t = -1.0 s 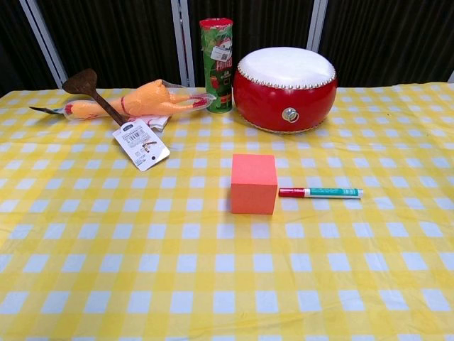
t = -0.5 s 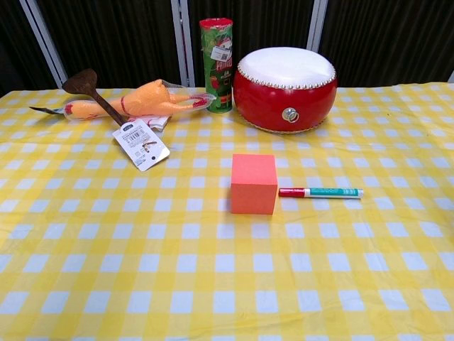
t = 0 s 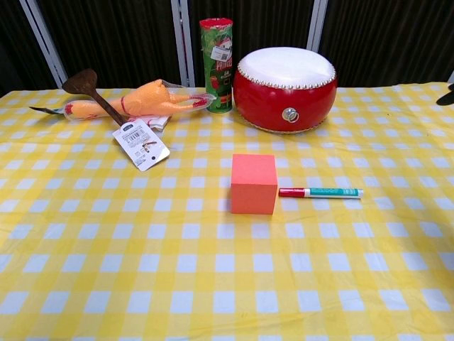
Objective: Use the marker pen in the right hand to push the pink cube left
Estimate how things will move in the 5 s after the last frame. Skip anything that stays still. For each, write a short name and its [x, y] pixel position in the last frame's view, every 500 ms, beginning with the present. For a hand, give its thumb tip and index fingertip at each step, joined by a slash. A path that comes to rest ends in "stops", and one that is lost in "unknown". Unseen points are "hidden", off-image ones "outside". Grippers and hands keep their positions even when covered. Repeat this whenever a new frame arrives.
teal marker pen with red cap: [321, 193] [321, 193] [321, 193] [321, 193] [322, 198] [322, 197] [337, 179] [354, 167] [338, 174] [300, 181] [312, 182]
pink cube: [254, 184] [254, 184] [254, 184] [254, 184] [254, 184] [254, 184] [254, 184] [254, 184] [254, 184] [231, 185] [228, 185]
silver and black robot hand: [453, 167]/[438, 102] [383, 196]/[359, 136] [348, 200]/[331, 157] [332, 207]/[320, 173] [321, 206]/[318, 189] [318, 203]/[317, 191] [333, 183]/[332, 172] [350, 172]/[349, 160] [334, 179]/[333, 168] [297, 186]/[296, 175] [308, 188]/[307, 177]

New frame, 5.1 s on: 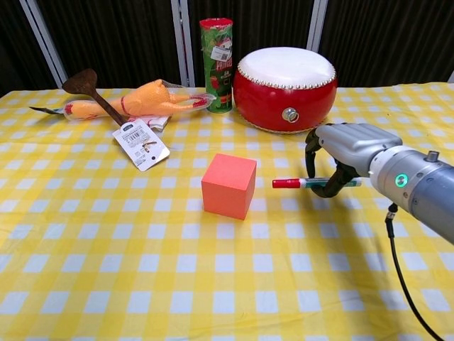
teal marker pen with red cap: [317, 183] [292, 179] [254, 183] [274, 186] [267, 192] [231, 195] [203, 197] [212, 191] [272, 168] [370, 154] [392, 175]
pink cube: [229, 185] [224, 185] [184, 193] [185, 193] [183, 194] [165, 195] [138, 195] [132, 195] stops
silver and black robot hand: [313, 188]/[311, 177] [287, 184]/[288, 172] [249, 188]/[249, 177] [269, 191]/[270, 180] [263, 198]/[263, 186] [229, 201]/[230, 190] [200, 203]/[202, 191] [209, 197]/[209, 185] [268, 174]/[267, 163] [364, 158]/[364, 147] [387, 180]/[385, 169]

